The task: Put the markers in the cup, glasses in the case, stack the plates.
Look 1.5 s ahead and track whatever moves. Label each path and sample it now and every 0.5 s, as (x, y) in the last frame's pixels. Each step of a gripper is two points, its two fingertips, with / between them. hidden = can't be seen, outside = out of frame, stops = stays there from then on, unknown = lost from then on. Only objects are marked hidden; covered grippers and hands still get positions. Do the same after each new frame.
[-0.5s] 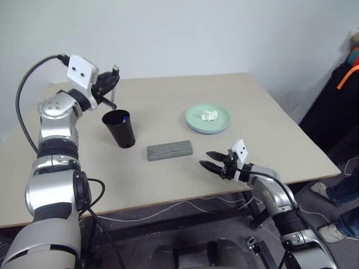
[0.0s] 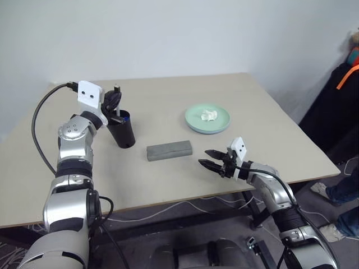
left gripper: (115, 91)/(121, 93) (111, 91)/(128, 97) (113, 101)/(131, 109) (119, 128)/(137, 135)
right gripper: (198, 160)/(205, 151) (198, 160)/(204, 151) (202, 150)/(208, 141) (209, 143)/(216, 133)

